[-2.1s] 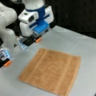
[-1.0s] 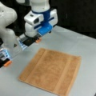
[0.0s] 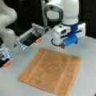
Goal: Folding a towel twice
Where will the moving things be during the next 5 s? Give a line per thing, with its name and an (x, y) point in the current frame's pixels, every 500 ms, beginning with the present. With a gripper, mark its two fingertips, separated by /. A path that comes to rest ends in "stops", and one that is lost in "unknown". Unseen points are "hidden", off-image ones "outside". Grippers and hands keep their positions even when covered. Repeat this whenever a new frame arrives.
gripper: (64, 48)/(75, 44) (65, 50)/(76, 47) (69, 53)/(79, 50) (74, 55)/(84, 52) (75, 57)/(85, 55) (75, 57)/(85, 55) (74, 58)/(85, 56) (75, 59)/(85, 56) (76, 59)/(85, 57) (78, 59)/(82, 58) (78, 58)/(79, 58)

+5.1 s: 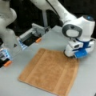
brown towel: (51, 71) (51, 71) (50, 71) (47, 70) (43, 70) (41, 69) (39, 67) (38, 66) stops
gripper: (77, 58)/(78, 58) (74, 55)/(75, 55) (71, 52)/(71, 52) (61, 48)/(62, 48) (50, 48)/(50, 48) (44, 48)/(45, 48) (41, 46)/(42, 46) (40, 45)/(41, 45) (42, 49)/(42, 49) (42, 50)/(44, 49) (37, 49)/(45, 47)

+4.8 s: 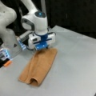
gripper: (40, 50)/(46, 48) (34, 47)/(44, 45) (33, 44)/(43, 42) (38, 43)/(48, 42) (41, 45)/(51, 42) (43, 48)/(52, 45) (47, 49)/(56, 47) (49, 50)/(58, 47) (49, 51)/(58, 49) (49, 51)/(58, 49) (49, 51)/(58, 49)

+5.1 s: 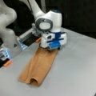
brown towel: (39, 66) (39, 66) (39, 66) (39, 66) (39, 66) (38, 66) (38, 67) (37, 67) (37, 68) (36, 70) (36, 71)
gripper: (49, 51)/(58, 49) (50, 52)/(59, 49) (54, 52)/(59, 50) (56, 51)/(57, 51) (53, 49)/(54, 49) (52, 48)/(52, 48) (50, 47)/(50, 47) (48, 47)/(48, 47) (46, 51)/(46, 50) (41, 57)/(41, 57) (44, 60)/(44, 60)

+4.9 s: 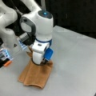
brown towel: (36, 71) (36, 71) (36, 71) (36, 72) (36, 72) (35, 73) (35, 74) (35, 74) stops
gripper: (43, 60)/(43, 59) (43, 61)/(43, 60) (42, 64)/(42, 63) (40, 69)/(40, 68) (41, 72)/(41, 72) (41, 77)/(42, 76) (40, 79)/(40, 78) (40, 80)/(40, 79) (39, 85)/(41, 76) (38, 87)/(41, 76) (35, 85)/(39, 74)

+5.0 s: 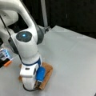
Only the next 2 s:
gripper: (35, 85)/(39, 74) (33, 82)/(37, 70) (31, 76)/(37, 64) (33, 67)/(41, 58) (36, 60)/(44, 53)

